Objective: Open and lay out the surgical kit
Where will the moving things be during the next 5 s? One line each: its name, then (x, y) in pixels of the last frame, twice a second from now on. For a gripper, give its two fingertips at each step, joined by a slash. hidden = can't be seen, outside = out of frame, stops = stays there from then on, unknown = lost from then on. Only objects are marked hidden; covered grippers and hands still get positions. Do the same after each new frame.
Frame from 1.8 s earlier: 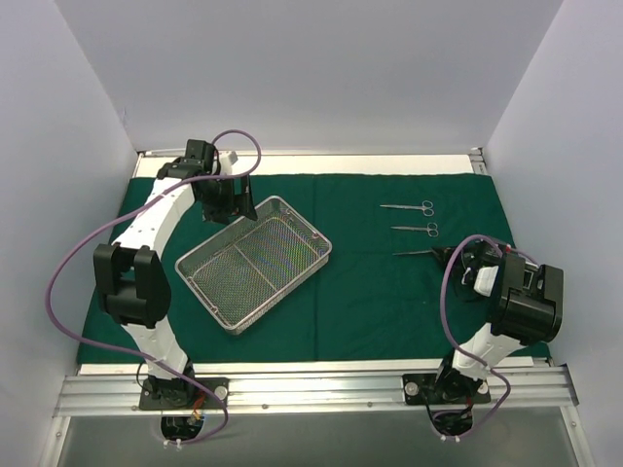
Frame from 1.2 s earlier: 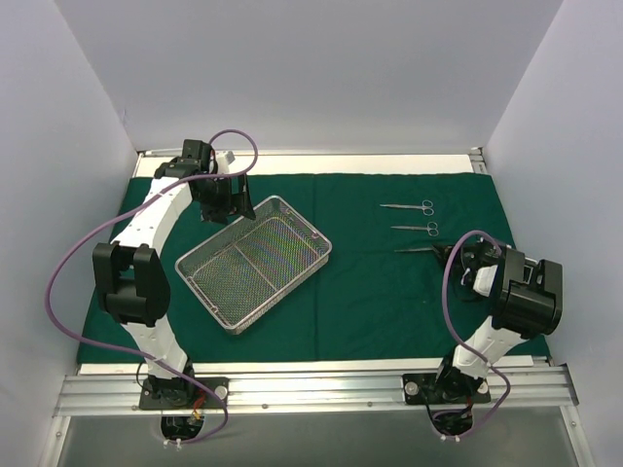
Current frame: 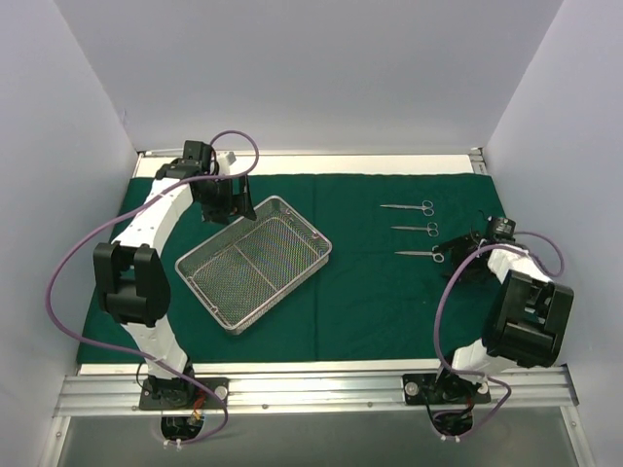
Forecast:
wire mesh tray: (254, 264) (254, 264) (254, 264) (255, 261) (256, 250) (255, 238) (252, 238) (250, 243) stops
thin steel tweezers: hidden hidden hidden hidden hidden (247, 246) (261, 246) (284, 247) stops
left gripper: (255, 219)/(227, 224) (247, 233)/(219, 232) (232, 231)/(208, 227) (226, 234)/(215, 231) (225, 225)/(218, 222) (225, 216)/(218, 213) (228, 217)/(219, 213) (233, 220)/(221, 215) (263, 230)/(240, 222) (282, 244)/(258, 235) (282, 248)/(262, 240)
right gripper: (438, 246)/(450, 277) (379, 208)/(405, 227) (350, 225)/(370, 235) (347, 230)/(367, 240) (347, 234)/(366, 243) (346, 235)/(366, 244) (347, 233)/(367, 242) (349, 230)/(368, 238) (351, 227)/(370, 236) (354, 228)/(373, 238) (356, 229)/(375, 239)

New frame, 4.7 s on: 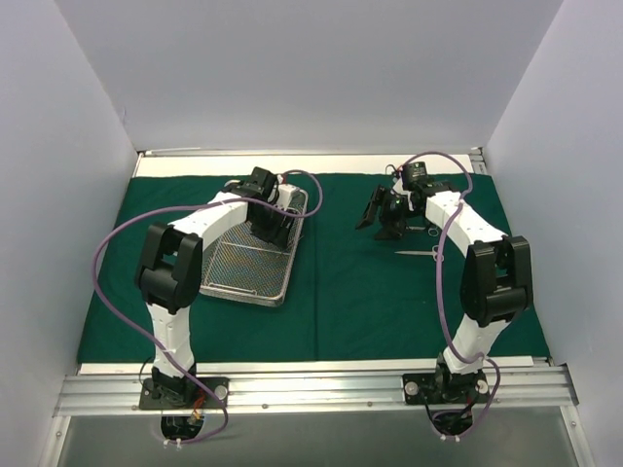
thin steel tweezers: (289, 247) (285, 248) (281, 248) (277, 249) (275, 253) (272, 256) (271, 258) (269, 258) (269, 250) (283, 224) (296, 198)
left gripper: (284, 248)/(261, 238) (281, 249)/(263, 241) (278, 249)/(266, 244) (276, 250)/(269, 247) (273, 255)/(266, 253) (271, 261)/(264, 258) (270, 264)/(263, 261) (268, 264)/(261, 261) (267, 257)/(262, 255) (280, 234)/(275, 235) (292, 212)/(289, 215)
right gripper: (356, 229)/(375, 238) (357, 230)/(375, 240) (357, 231)/(375, 241) (357, 233)/(376, 242) (334, 227)/(353, 237) (311, 222)/(329, 231) (296, 222)/(313, 231) (291, 226)/(307, 232) (291, 223)/(305, 227) (295, 209)/(309, 214) (299, 195)/(313, 202)

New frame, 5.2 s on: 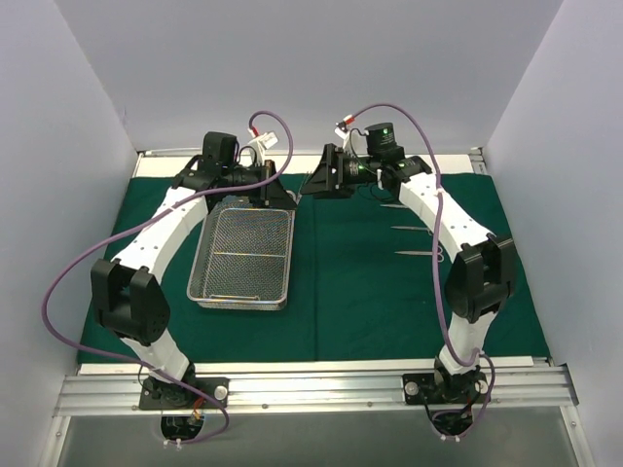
thin steel tweezers: (301, 191) (304, 196) (316, 211) (319, 229) (317, 235) (317, 235) (316, 234) (313, 221) (308, 206) (307, 200) (313, 202)
left gripper: (297, 204)/(294, 208) (303, 209)/(301, 213) (294, 204)/(291, 209) (298, 208)/(296, 213) (311, 213)/(309, 218) (316, 213)/(314, 217) (315, 211)/(313, 215) (312, 201)/(310, 204) (308, 193)/(306, 197) (307, 191)/(305, 196) (314, 192)/(312, 196)
right gripper: (300, 191)/(314, 197) (303, 193)/(309, 197) (313, 207)/(316, 212) (316, 225)/(318, 229) (313, 232)/(316, 235) (313, 232)/(316, 235) (311, 229)/(315, 233) (324, 202)/(336, 217) (329, 184)/(339, 209) (317, 189)/(321, 212) (312, 195)/(314, 213)

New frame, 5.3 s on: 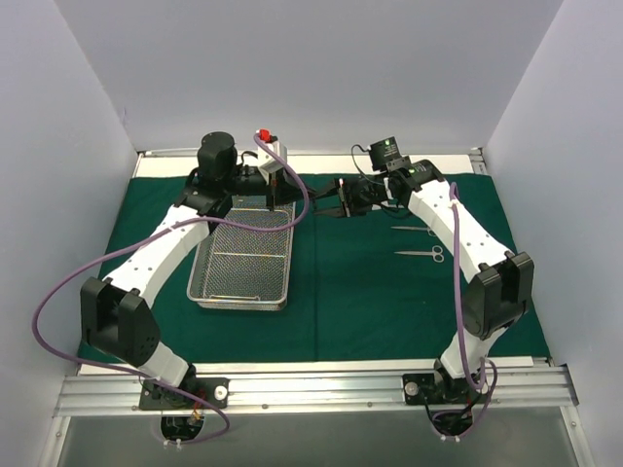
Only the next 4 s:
thin steel tweezers: (314, 202) (342, 205) (423, 234) (434, 269) (438, 270) (434, 270) (428, 270) stops
left gripper: (316, 192)/(314, 196) (303, 183)/(309, 201) (259, 178)/(277, 199) (238, 166)/(254, 200) (234, 171)/(249, 206) (232, 172)/(246, 207) (232, 173)/(245, 208) (231, 178)/(244, 213) (231, 187)/(246, 223)
right gripper: (312, 196)/(314, 213) (338, 201)/(340, 209) (407, 238)/(411, 242) (425, 269)/(430, 273) (429, 268)/(434, 272) (430, 267)/(435, 272) (427, 267)/(433, 272) (420, 251)/(434, 269) (409, 226)/(437, 261)

